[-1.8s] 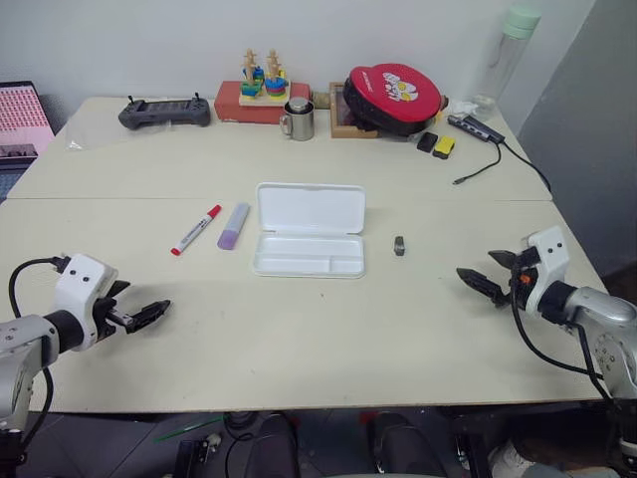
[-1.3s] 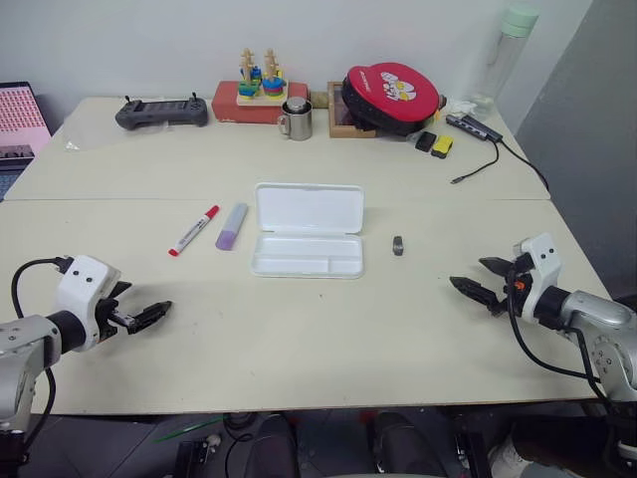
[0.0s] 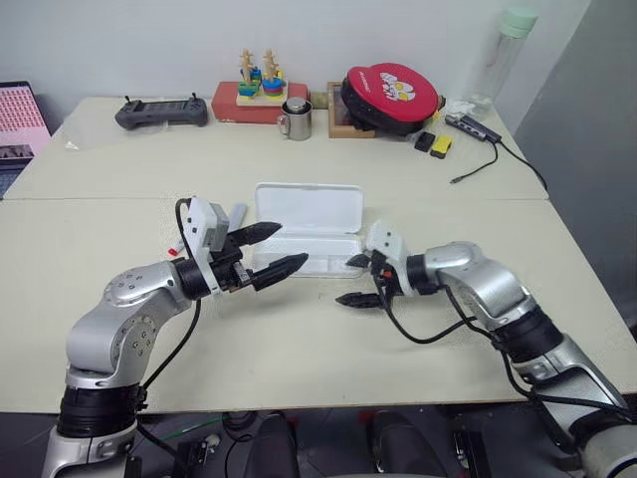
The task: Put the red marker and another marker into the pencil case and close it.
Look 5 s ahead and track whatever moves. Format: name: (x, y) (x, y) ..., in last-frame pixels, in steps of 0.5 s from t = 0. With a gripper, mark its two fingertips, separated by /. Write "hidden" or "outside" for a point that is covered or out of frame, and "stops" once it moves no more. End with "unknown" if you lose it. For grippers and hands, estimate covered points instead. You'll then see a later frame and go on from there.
white plastic pencil case: (310, 230) (310, 230) (317, 228) (306, 252) (304, 259) stops
red and white marker: (196, 230) (196, 230) (196, 230) (196, 230) (196, 230) (196, 230) (196, 230) (188, 222) (288, 211) (312, 243) (302, 269)
left gripper: (309, 256)/(283, 226) (301, 261)/(274, 233) (301, 258)/(274, 230) (281, 259)/(253, 234) (220, 237)/(183, 224) (199, 242)/(159, 233) (197, 246)/(171, 241) (189, 238)/(183, 236) (272, 230)/(264, 220) (286, 254)/(283, 243) (281, 279)/(280, 259)
right gripper: (335, 300)/(345, 263) (326, 291)/(334, 263) (330, 277)/(333, 269) (328, 301)/(330, 293) (315, 308)/(318, 281) (295, 272)/(307, 231) (293, 251)/(311, 208) (295, 249)/(313, 206) (344, 241)/(362, 199) (355, 249)/(375, 208) (353, 254)/(374, 213)

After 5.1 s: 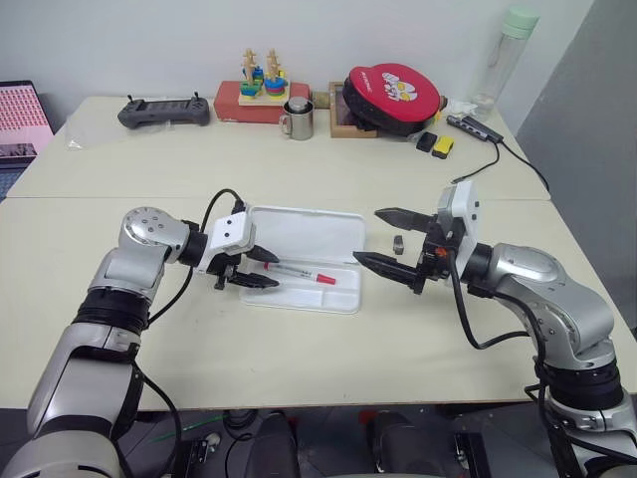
purple highlighter marker: (234, 226) (234, 226) (239, 224) (241, 223) (240, 223) (236, 222) (262, 140) (278, 247) (281, 290) stops
left gripper: (280, 284)/(280, 261) (234, 189)/(205, 178) (227, 198)/(190, 194) (249, 226)/(215, 221) (255, 231)/(228, 226) (246, 230)/(229, 226) (261, 166)/(245, 157) (272, 261)/(267, 242) (273, 301)/(275, 277) (315, 273)/(309, 233) (353, 234)/(333, 197)
right gripper: (352, 254)/(374, 213) (340, 236)/(363, 195) (321, 218)/(345, 177) (317, 214)/(341, 173) (318, 214)/(342, 173) (320, 215)/(344, 172) (329, 224)/(351, 178) (336, 241)/(356, 195) (335, 246)/(355, 201) (359, 236)/(388, 209) (386, 245)/(405, 229)

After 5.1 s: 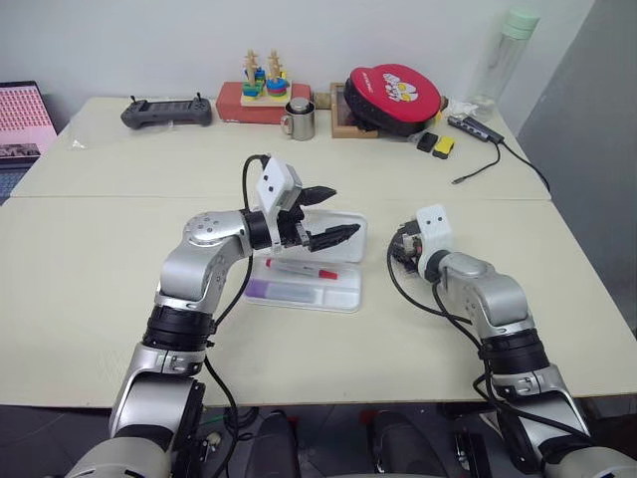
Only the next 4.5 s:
white plastic pencil case: (305, 259) (305, 259) (305, 259) (305, 259) (305, 259) (305, 259) (305, 259) (304, 261) (300, 272) (296, 282)
small dark gray sharpener: (401, 245) (404, 232) (390, 234) (349, 279) (337, 294) (335, 297) stops
left gripper: (360, 226)/(336, 191) (358, 230)/(336, 195) (331, 246)/(313, 210) (293, 283)/(281, 242) (286, 287)/(274, 246) (267, 253)/(247, 219) (239, 241)/(214, 215) (230, 233)/(203, 208) (232, 237)/(206, 211) (236, 246)/(211, 219)
right gripper: (391, 248)/(407, 234) (401, 235)/(409, 227) (385, 237)/(394, 230) (340, 278)/(352, 273) (331, 298)/(340, 283) (327, 262)/(343, 226) (348, 192)/(363, 170) (342, 203)/(353, 192) (327, 240)/(332, 235) (317, 265)/(320, 260)

